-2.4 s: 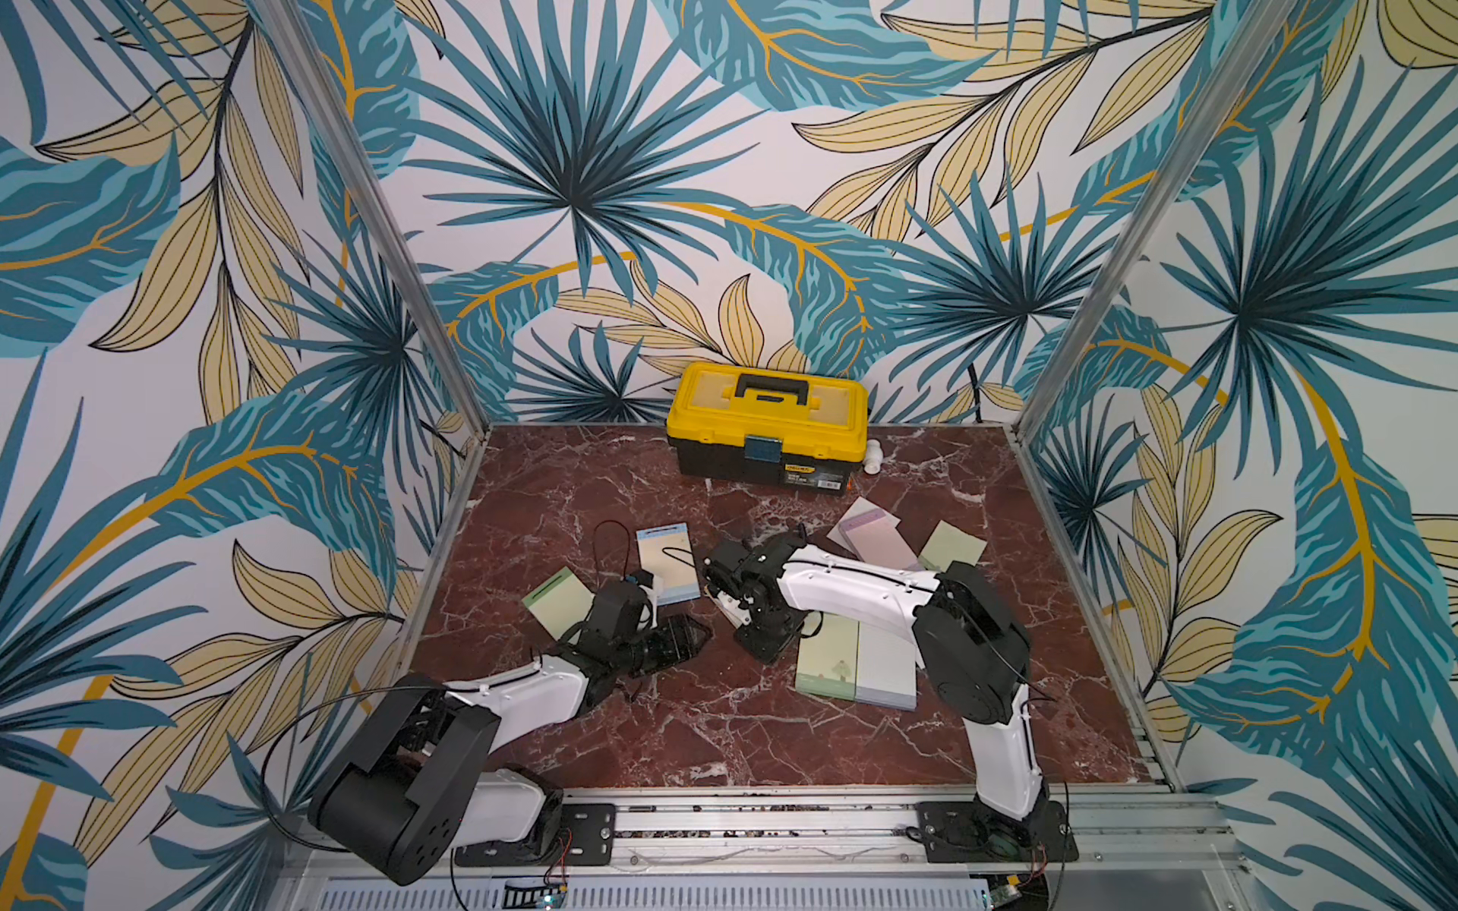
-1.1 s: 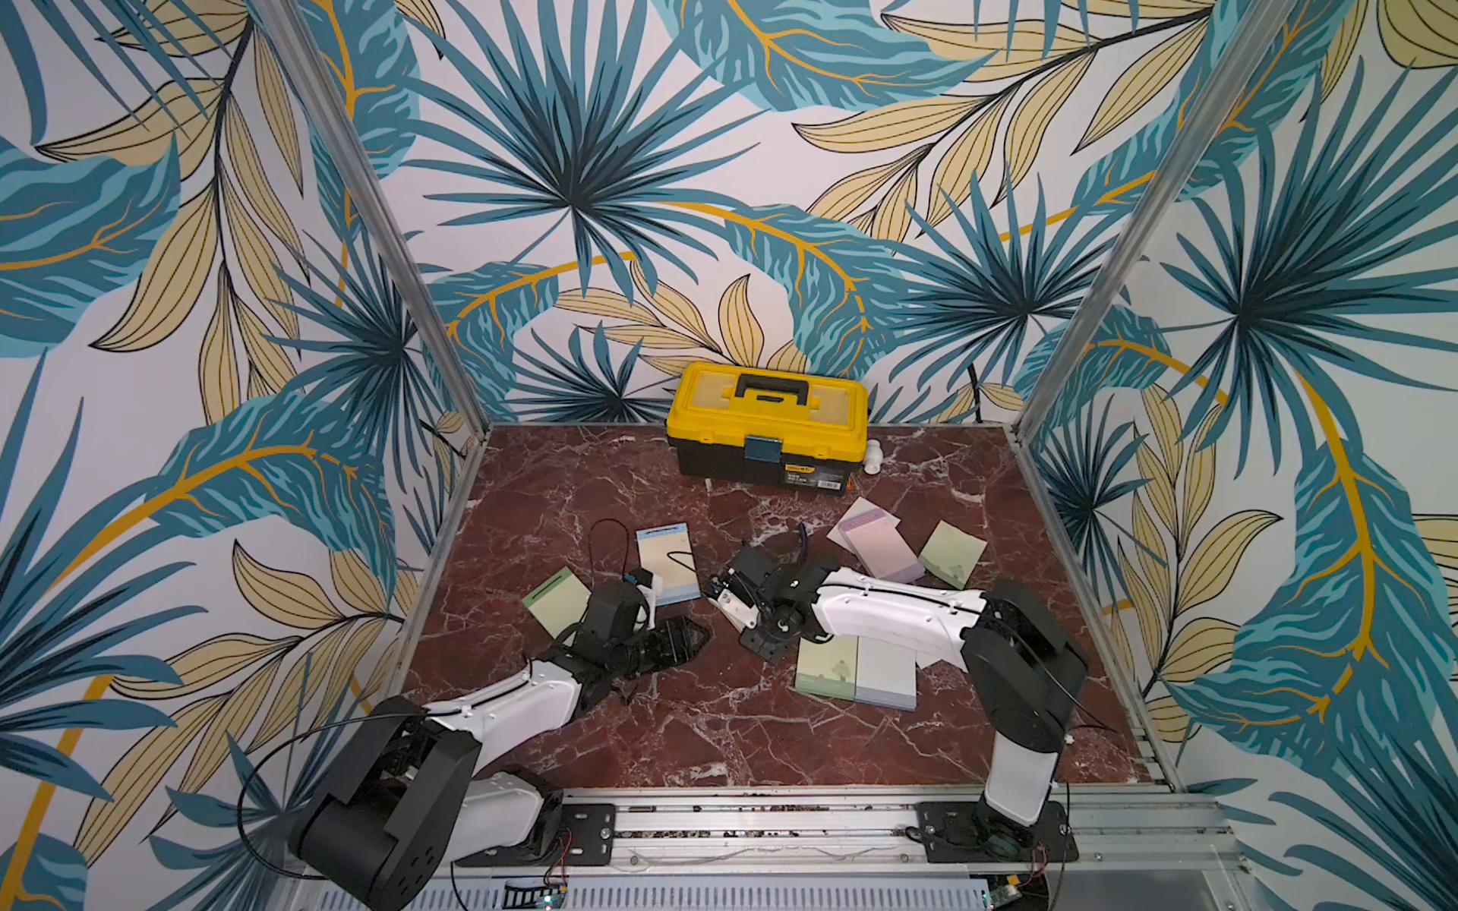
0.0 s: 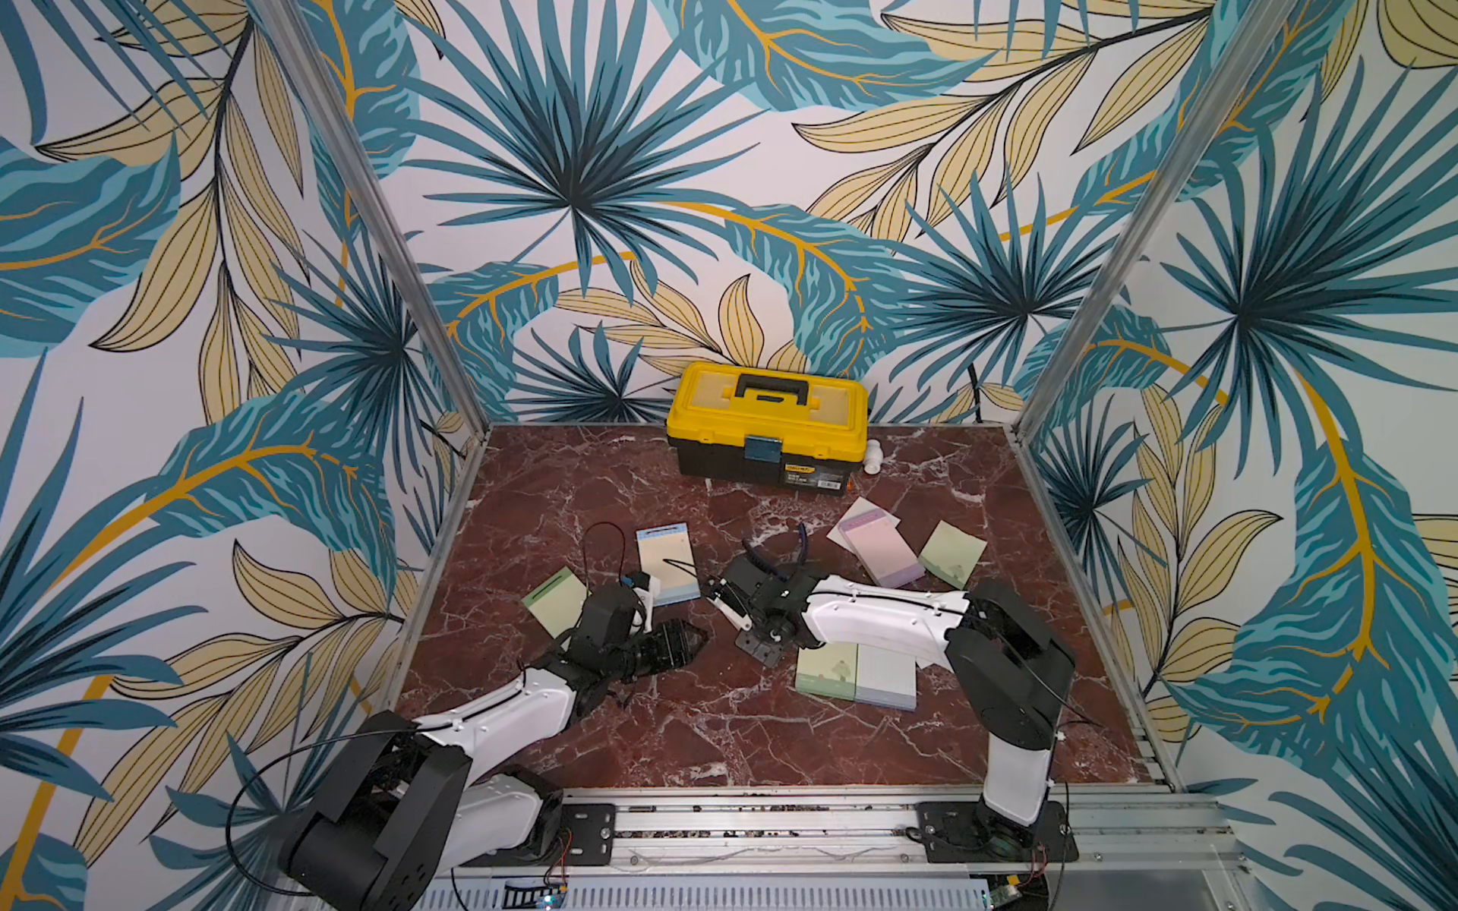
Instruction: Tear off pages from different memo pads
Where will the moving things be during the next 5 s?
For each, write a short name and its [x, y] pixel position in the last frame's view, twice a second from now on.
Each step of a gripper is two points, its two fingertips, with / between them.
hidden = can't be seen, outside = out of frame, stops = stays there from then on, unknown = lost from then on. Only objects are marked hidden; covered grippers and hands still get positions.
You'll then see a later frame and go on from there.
small green memo pad: [558, 601] [558, 601] [558, 601] [558, 601] [558, 601] [558, 601] [576, 622] stops
left gripper: [708, 635]/[695, 656] [706, 635]/[693, 658] [704, 638]/[690, 660] [703, 637]/[689, 659] [702, 635]/[688, 658] [713, 617]/[697, 640] [720, 594]/[706, 608] [718, 608]/[704, 619] stops
right gripper: [763, 663]/[779, 651] [770, 622]/[788, 613] [768, 608]/[786, 601] [767, 613]/[785, 606] [766, 617]/[784, 610] [761, 626]/[777, 638] [754, 608]/[765, 622] [740, 594]/[754, 606] stops

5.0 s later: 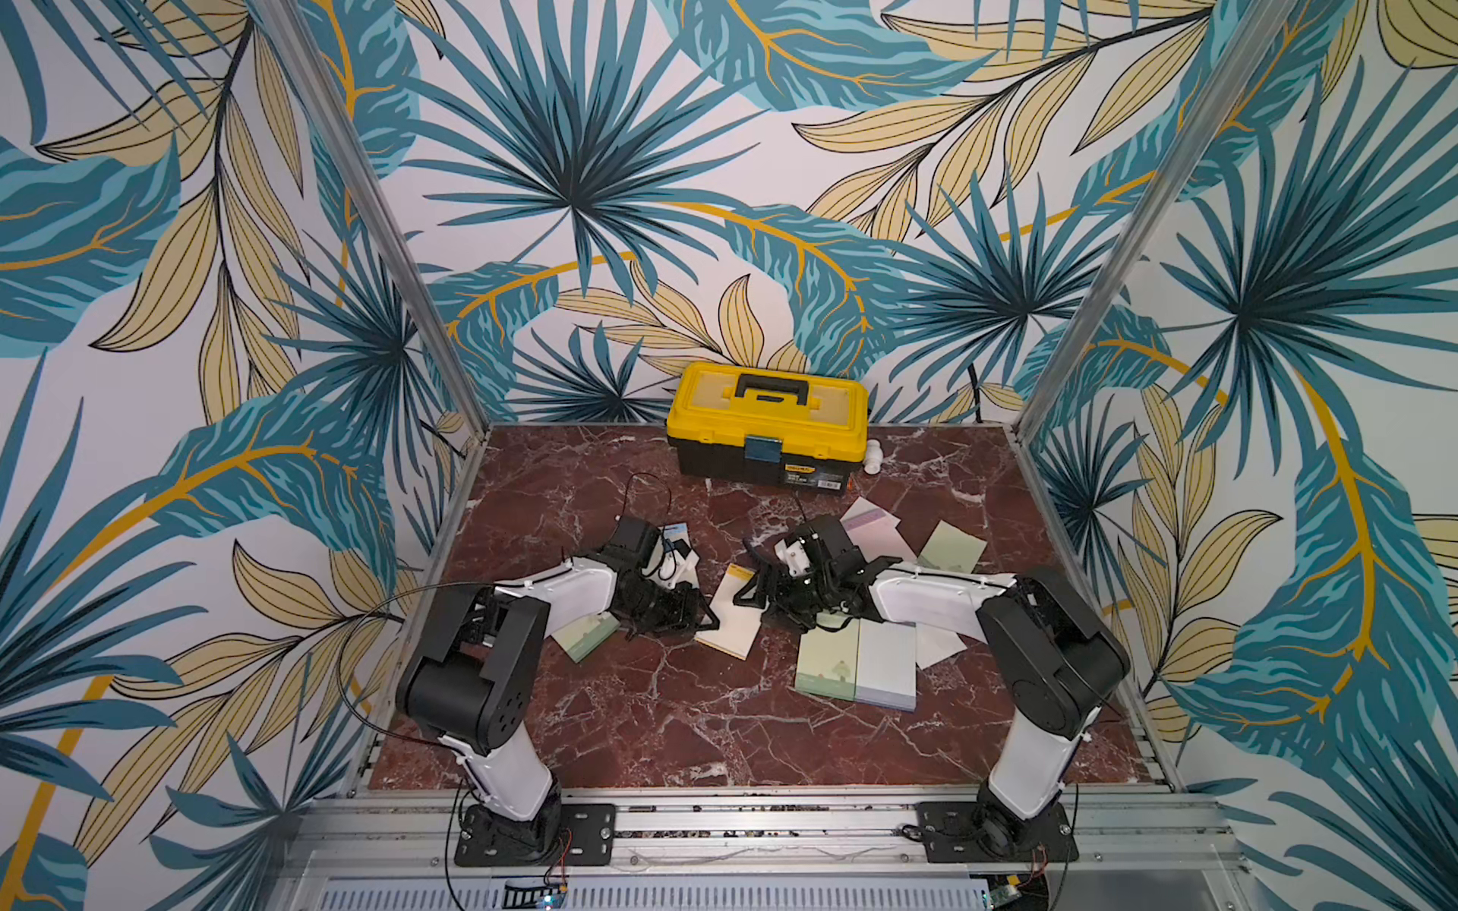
memo pad with yellow header: [734, 610] [734, 610] [736, 613] [740, 618] [745, 626] [743, 631] [744, 646] [740, 644] [747, 651] [740, 642] [734, 645]
cream memo page: [731, 615] [731, 615] [735, 617] [741, 623] [747, 631] [743, 635] [744, 642] [745, 638] [747, 635] [743, 622] [738, 613]
left gripper: [720, 619]/[706, 629] [720, 622]/[708, 633] [728, 600]/[718, 614] [740, 581]/[730, 597] [744, 581]/[733, 597] [747, 583]/[734, 599] [715, 604]/[705, 625] [715, 618]/[696, 644] [713, 631]/[695, 656] [713, 640]/[690, 667] [731, 642]/[706, 667]
right gripper: [734, 597]/[750, 608] [734, 599]/[750, 608] [749, 614]/[768, 630] [759, 622]/[780, 646] [755, 619]/[776, 643] [756, 615]/[774, 635] [751, 601]/[768, 622] [743, 597]/[761, 614] stops

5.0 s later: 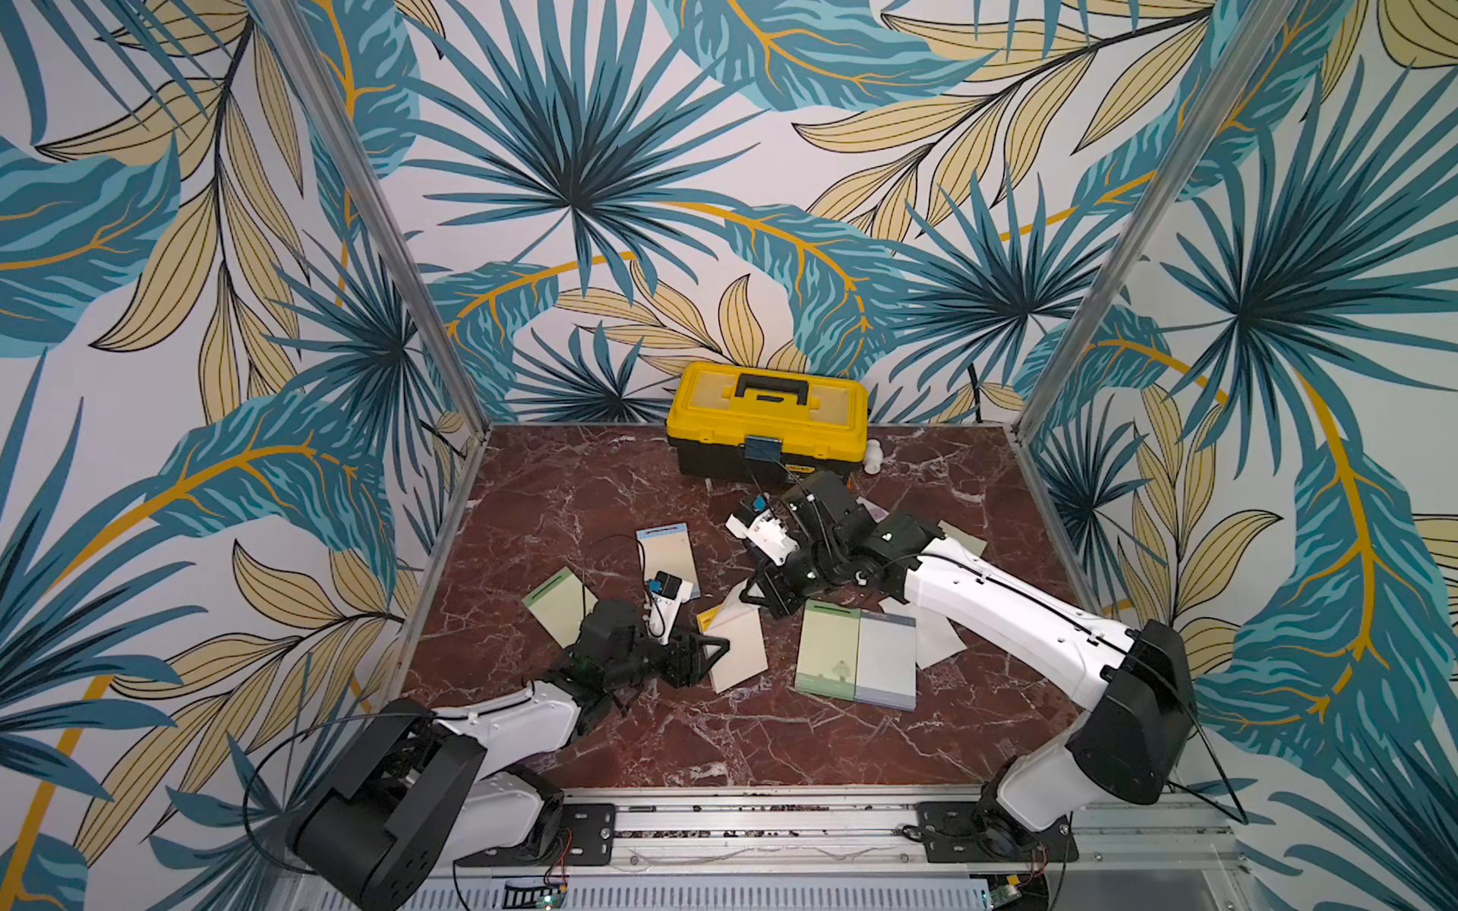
cream memo page: [738, 613] [742, 599] [751, 587] [772, 564] [808, 545] [851, 563] [863, 596] [861, 613] stops
left gripper: [731, 642]/[706, 667] [734, 632]/[707, 659] [738, 627]/[711, 652] [738, 630]/[711, 655] [740, 637]/[712, 659] [742, 634]/[716, 651] [744, 630]/[719, 645] [746, 626]/[722, 640] [748, 620]/[726, 634] [750, 614]/[731, 628] [725, 600]/[709, 616]
right gripper: [740, 592]/[756, 604] [748, 583]/[763, 594] [764, 574]/[777, 583] [791, 560]/[801, 571] [825, 547]/[838, 561] [850, 563]/[864, 576] [844, 573]/[857, 585] [836, 571]/[847, 585] [835, 576]/[846, 589] [834, 580]/[846, 594] [799, 574]/[809, 588]

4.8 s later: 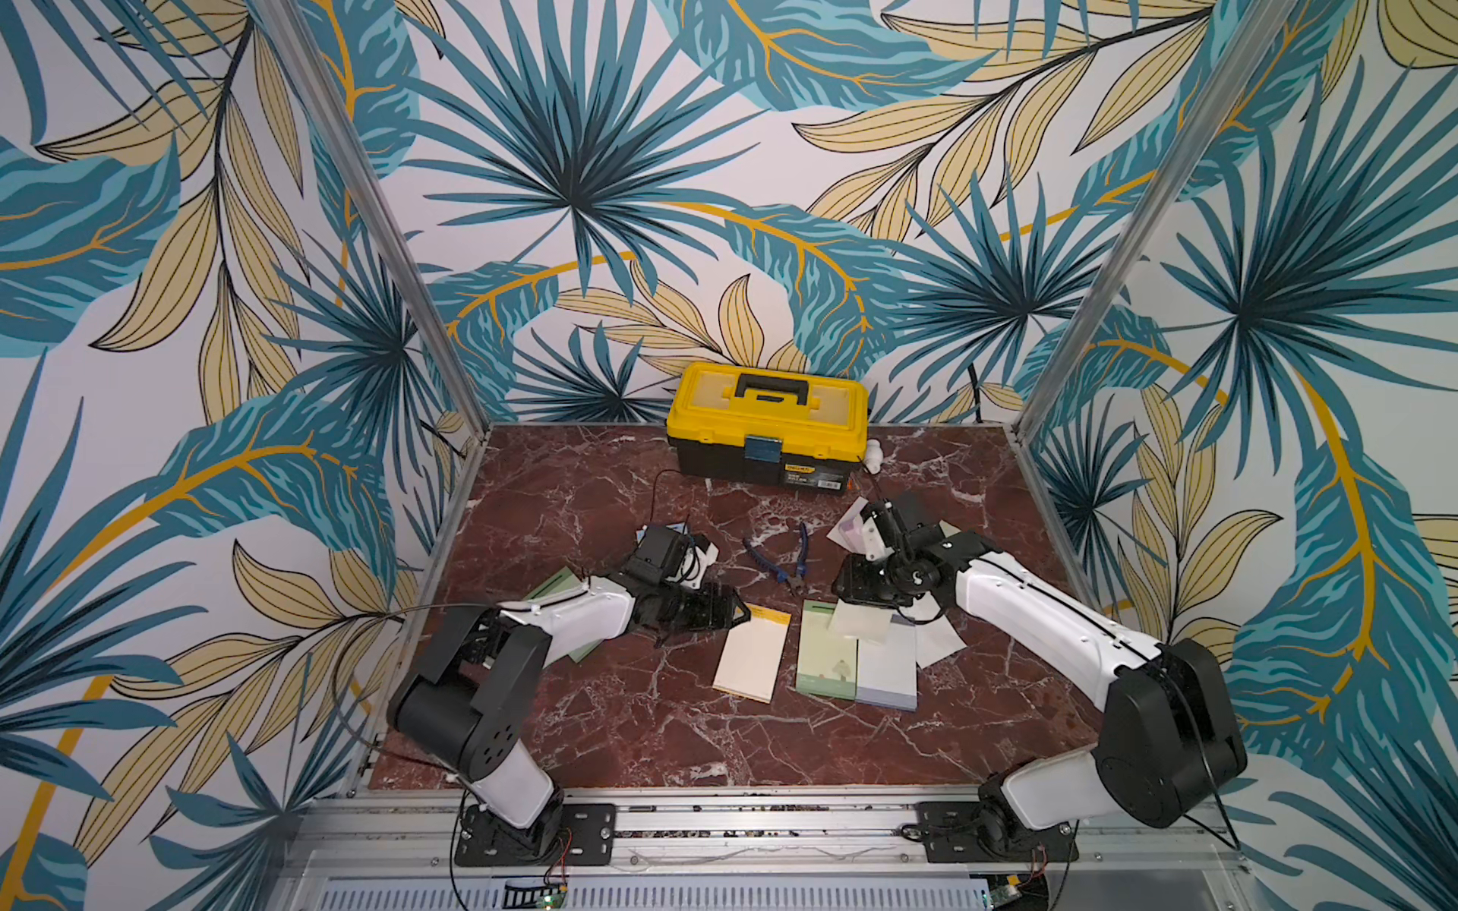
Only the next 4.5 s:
memo pad with blue border: [667, 563] [667, 563] [667, 563] [667, 565] [683, 605] [688, 635] stops
left gripper: [752, 610]/[734, 624] [685, 584]/[672, 605] [670, 563]/[656, 583] [674, 558]/[661, 576] [686, 605]/[670, 626] [684, 639]/[668, 661] [658, 650]/[631, 680] [645, 667]/[611, 701] stops
right gripper: [834, 583]/[845, 597] [748, 560]/[756, 576] [681, 535]/[690, 551] [672, 542]/[684, 556] [687, 582]/[697, 597] [703, 617]/[710, 635] [683, 630]/[693, 653] [658, 647]/[674, 670] [649, 647]/[665, 670] [645, 649]/[661, 672]

